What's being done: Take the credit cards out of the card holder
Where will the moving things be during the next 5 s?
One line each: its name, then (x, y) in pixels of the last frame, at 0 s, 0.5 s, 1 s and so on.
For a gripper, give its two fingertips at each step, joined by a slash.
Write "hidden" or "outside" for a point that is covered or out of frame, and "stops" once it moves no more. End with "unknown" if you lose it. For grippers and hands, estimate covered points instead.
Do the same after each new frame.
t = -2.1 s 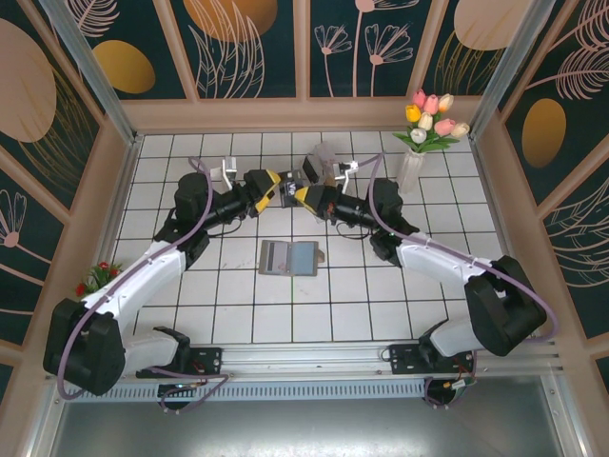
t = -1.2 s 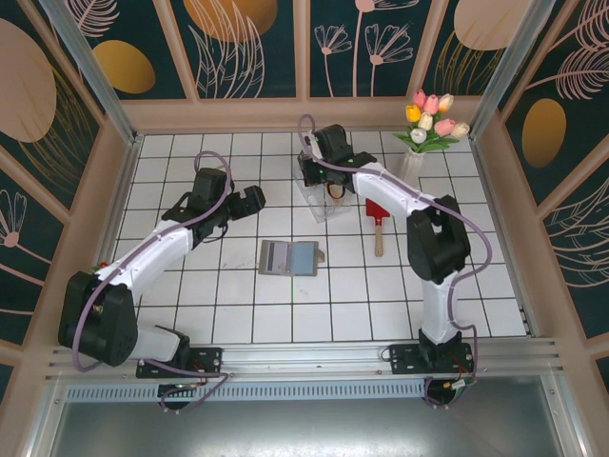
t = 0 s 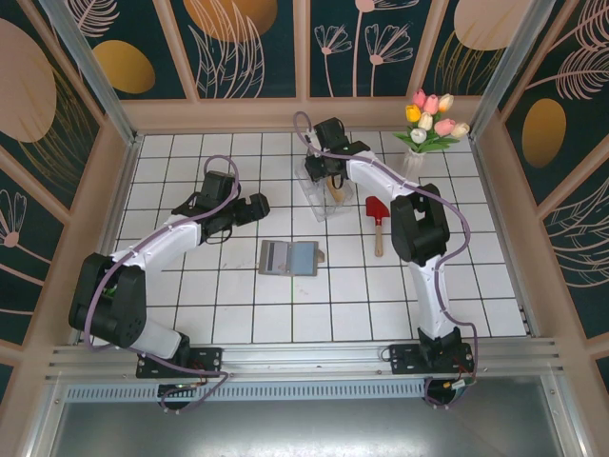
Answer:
robot's left gripper: (234, 216)/(263, 207) (237, 218)/(265, 209) (238, 219)/(266, 209) (240, 228)/(265, 219) (250, 252)/(264, 244) (261, 254)/(272, 248) (266, 257)/(274, 253) (265, 258)/(276, 253) (267, 258)/(275, 254) (274, 255)/(280, 251) (284, 252)/(288, 250)
robot's right gripper: (316, 166)/(317, 166) (317, 169)/(317, 169) (315, 169)/(319, 167) (315, 163)/(326, 162) (299, 233)/(310, 235) (286, 255)/(296, 257) (290, 259)/(300, 261) (291, 260)/(300, 262) (291, 260)/(300, 262) (291, 258)/(300, 260) (297, 242)/(306, 245)

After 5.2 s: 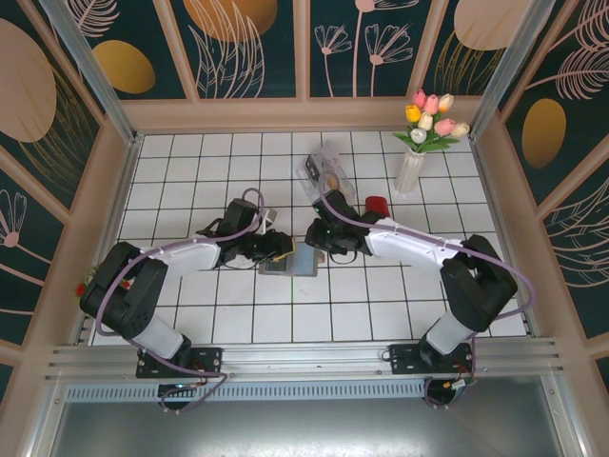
pale pink credit card: (290, 255) (301, 258) (301, 258) (300, 258) (300, 258) (300, 258) (299, 258) (296, 258) (286, 257) (284, 225) (285, 184)
robot's left gripper: (289, 252)/(295, 249) (285, 251)/(291, 249) (285, 255)/(289, 253) (288, 257)/(293, 254) (287, 259)/(292, 256) (289, 259)/(294, 257) (289, 260)/(291, 259) (286, 257)/(287, 257) (278, 259)/(279, 258) (263, 236)/(264, 236) (273, 190)/(275, 189)
robot's right gripper: (311, 238)/(320, 241) (309, 233)/(317, 236) (304, 248)/(306, 249) (308, 255)/(310, 255) (309, 257)/(311, 258) (308, 257)/(310, 258) (308, 257)/(310, 258) (307, 257)/(309, 258) (307, 257)/(308, 258) (304, 233)/(310, 235) (318, 179)/(330, 189)

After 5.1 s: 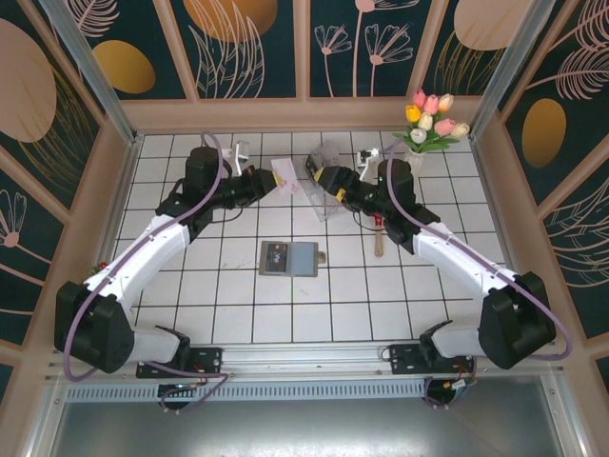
pale pink credit card: (285, 176) (294, 157) (295, 158) (318, 164) (330, 148) (332, 147) (331, 152) stops
robot's left gripper: (278, 181)/(279, 180) (286, 162)/(287, 161) (285, 168)/(289, 162) (253, 205)/(274, 191) (238, 230)/(262, 217) (236, 226)/(262, 213) (238, 229)/(264, 217) (242, 229)/(267, 216) (244, 229)/(269, 217) (244, 233)/(268, 221) (261, 247)/(278, 240)
robot's right gripper: (316, 175)/(327, 185) (306, 163)/(307, 168) (305, 162)/(305, 163) (325, 169)/(326, 169) (337, 146)/(337, 146) (334, 148)/(335, 148) (333, 150)/(334, 150) (333, 153)/(334, 152) (332, 151)/(338, 149) (328, 158)/(343, 158) (301, 224)/(314, 229)

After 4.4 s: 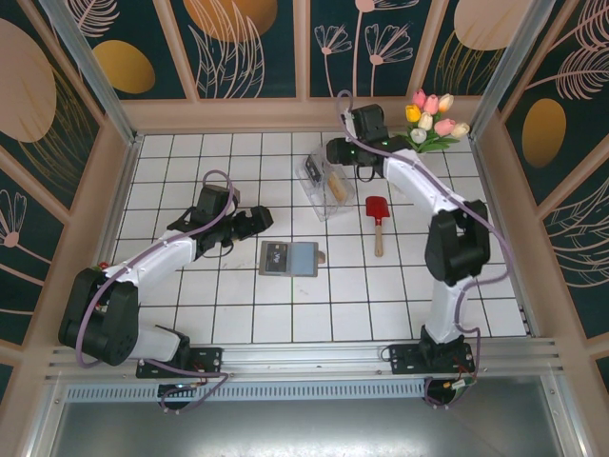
robot's left gripper: (243, 232)/(268, 220) (258, 244)/(278, 235) (263, 253)/(276, 247) (265, 256)/(277, 250) (269, 258)/(280, 251) (263, 252)/(272, 248) (262, 259)/(269, 256) (266, 260)/(272, 257) (264, 260)/(269, 258) stops
robot's right gripper: (331, 152)/(346, 151) (307, 217)/(321, 221) (294, 243)/(305, 248) (297, 252)/(308, 256) (297, 253)/(308, 256) (287, 247)/(295, 249) (286, 257)/(291, 259) stops

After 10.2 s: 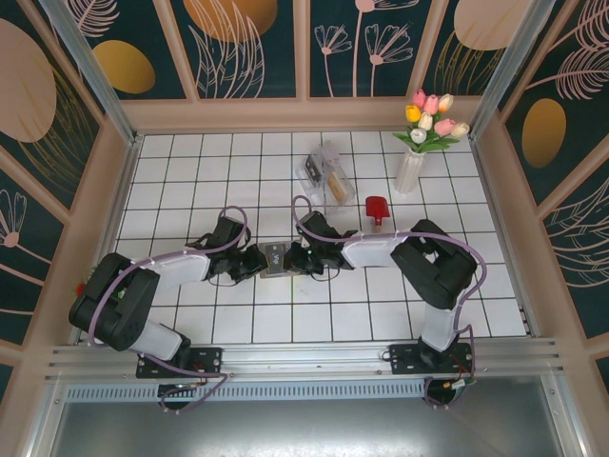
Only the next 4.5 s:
robot's left gripper: (264, 268)/(266, 266) (264, 268)/(268, 265) (261, 268)/(269, 263) (260, 264)/(264, 262) (262, 265)/(265, 263) (264, 264)/(264, 264) (264, 264)/(265, 264) (262, 265)/(266, 263) (260, 264)/(264, 262) (269, 254)/(271, 253)

